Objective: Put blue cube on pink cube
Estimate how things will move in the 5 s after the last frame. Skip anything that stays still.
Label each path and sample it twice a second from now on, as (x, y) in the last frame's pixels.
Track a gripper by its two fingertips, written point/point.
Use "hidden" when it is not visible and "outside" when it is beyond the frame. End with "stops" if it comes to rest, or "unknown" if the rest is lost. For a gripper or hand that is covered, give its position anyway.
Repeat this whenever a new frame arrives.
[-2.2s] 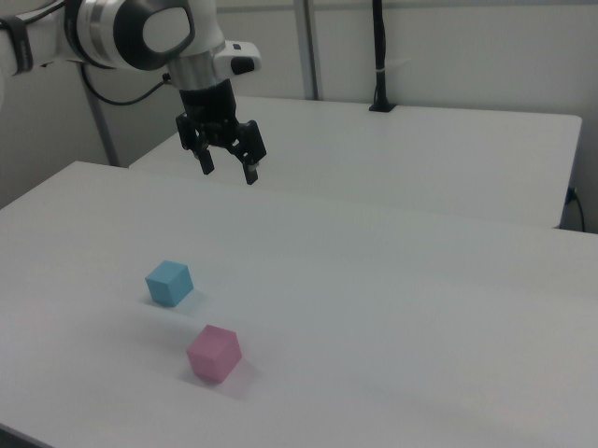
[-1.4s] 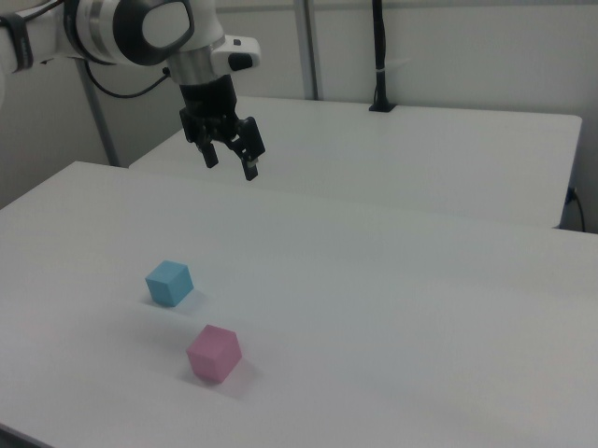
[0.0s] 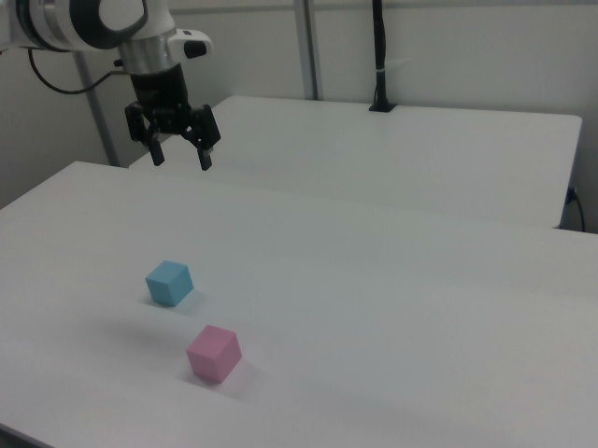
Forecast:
gripper: (207, 169)/(163, 165) (207, 170)/(164, 166) (207, 173)/(164, 169) (205, 186)/(162, 181) (184, 210)/(143, 205) (170, 240)/(134, 233) (174, 257)/(139, 249) (178, 269)/(145, 262) (178, 271)/(145, 264) (180, 278)/(149, 272) (181, 284)/(150, 279)

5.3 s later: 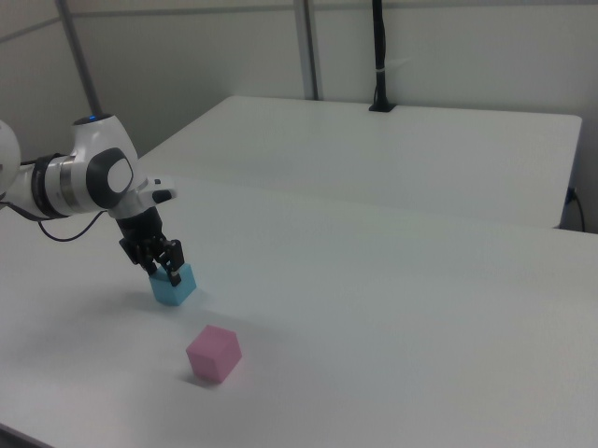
blue cube: (173, 283) (177, 275) (181, 267) (187, 267) (203, 293) (205, 311) (204, 322) (202, 326) stops
gripper: (177, 284)/(158, 281) (177, 275)/(159, 272) (176, 256)/(158, 253) (191, 266)/(173, 262) (208, 295)/(187, 291) (210, 316)/(188, 312) (209, 320)/(187, 316) (208, 323)/(184, 319) (212, 320)/(180, 314) (222, 271)/(186, 264) (229, 164)/(193, 157)

